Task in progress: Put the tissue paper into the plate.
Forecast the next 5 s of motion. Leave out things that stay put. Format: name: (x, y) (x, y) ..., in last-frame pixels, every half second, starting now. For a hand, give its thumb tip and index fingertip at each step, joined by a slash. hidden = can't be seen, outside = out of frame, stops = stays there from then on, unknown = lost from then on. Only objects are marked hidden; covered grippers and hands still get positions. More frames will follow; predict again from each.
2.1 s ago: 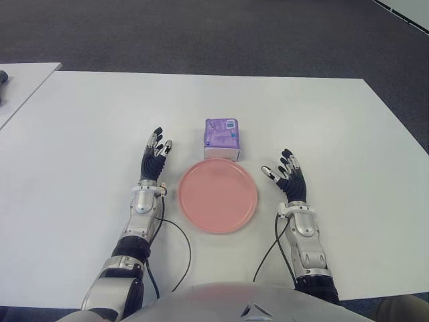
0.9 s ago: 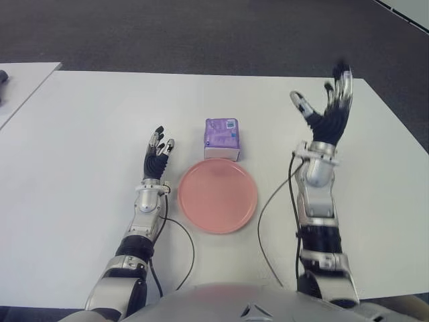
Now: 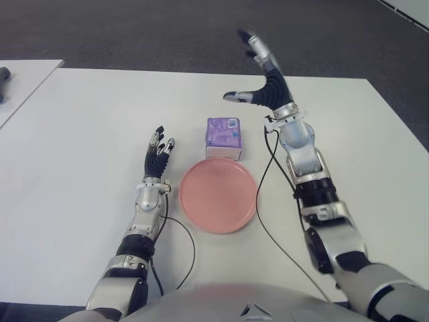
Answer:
purple tissue pack: (222, 140) (222, 140) (222, 140) (222, 140) (223, 139) (225, 138) (231, 139) (240, 140) (245, 141) (247, 141) (250, 142)
right robot hand: (225, 97)/(241, 32) (208, 117)/(212, 76) (213, 136)/(210, 99) (218, 151)/(210, 116) (224, 155)/(215, 122) (234, 159)/(227, 126) (245, 161)/(238, 128) (255, 162)/(246, 129) (261, 162)/(252, 130) (263, 163)/(254, 131) (271, 164)/(259, 132)

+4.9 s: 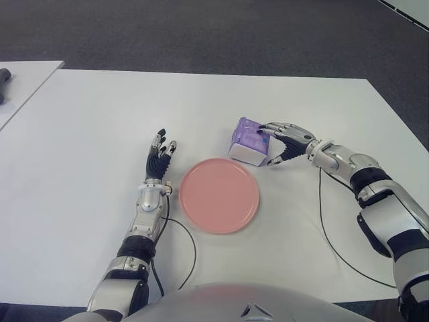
purple tissue pack: (249, 142) (254, 143) (256, 144) (257, 144) (258, 144) (259, 144) (258, 144) (258, 144) (257, 145) (258, 146) (260, 147)
right robot hand: (268, 164)/(257, 131) (280, 168)/(266, 135) (297, 168)/(283, 134) (299, 162)/(286, 127) (289, 155)/(277, 118) (279, 148)/(269, 111) (271, 148)/(261, 112) (262, 148)/(253, 114) (256, 147)/(247, 114) (257, 150)/(246, 117) (259, 153)/(248, 121)

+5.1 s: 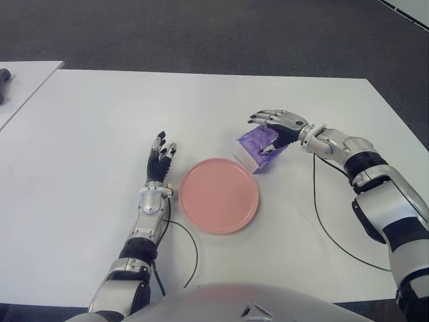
right robot hand: (260, 153)/(249, 121) (268, 139)/(258, 105) (276, 125)/(268, 89) (281, 117)/(274, 79) (282, 123)/(276, 87) (275, 137)/(268, 103) (269, 149)/(259, 117) (269, 153)/(257, 121) (270, 157)/(255, 126) (273, 156)/(256, 127) (273, 159)/(256, 129)

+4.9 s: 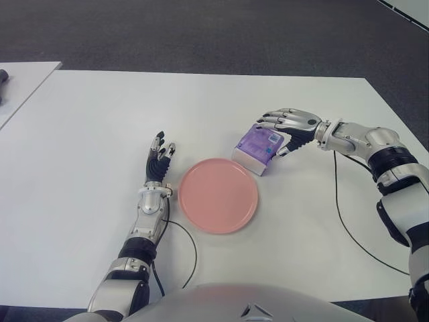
purple tissue pack: (258, 149) (258, 149) (256, 149) (252, 149) (249, 149) (247, 149) (248, 150) (250, 151) (252, 152) stops
right robot hand: (273, 158)/(256, 127) (273, 162)/(257, 133) (271, 165)/(254, 136) (267, 166)/(249, 137) (263, 167)/(245, 138) (261, 169)/(242, 139) (260, 169)/(243, 140) (258, 168)/(247, 142) (258, 168)/(250, 143) (258, 169)/(252, 142) (257, 169)/(255, 140)

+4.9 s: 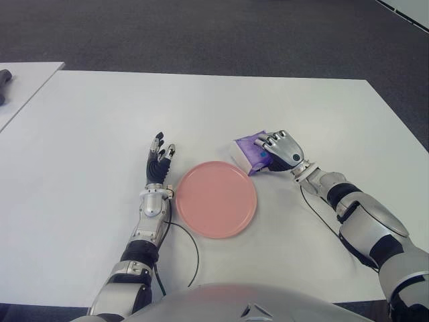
purple tissue pack: (255, 152) (253, 141) (252, 115) (248, 104) (238, 115) (224, 147) (215, 176) (212, 186) (211, 184) (210, 183) (212, 187)
right robot hand: (257, 170)/(255, 142) (254, 159)/(256, 129) (250, 136)/(261, 102) (245, 128)/(261, 91) (239, 140)/(250, 100) (232, 170)/(231, 131) (226, 196)/(217, 160) (223, 204)/(211, 169) (220, 202)/(210, 168) (219, 200)/(208, 168) (229, 207)/(204, 167)

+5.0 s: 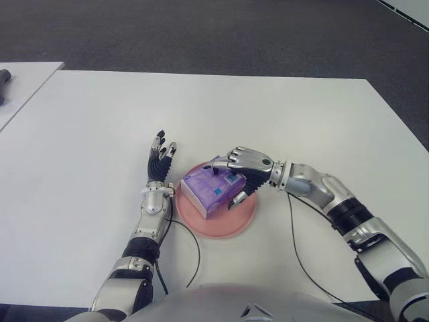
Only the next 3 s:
right robot hand: (229, 207)/(204, 167) (234, 207)/(207, 170) (239, 207)/(210, 172) (241, 158)/(219, 114) (251, 119)/(245, 75) (266, 108)/(280, 74) (270, 114)/(288, 80)

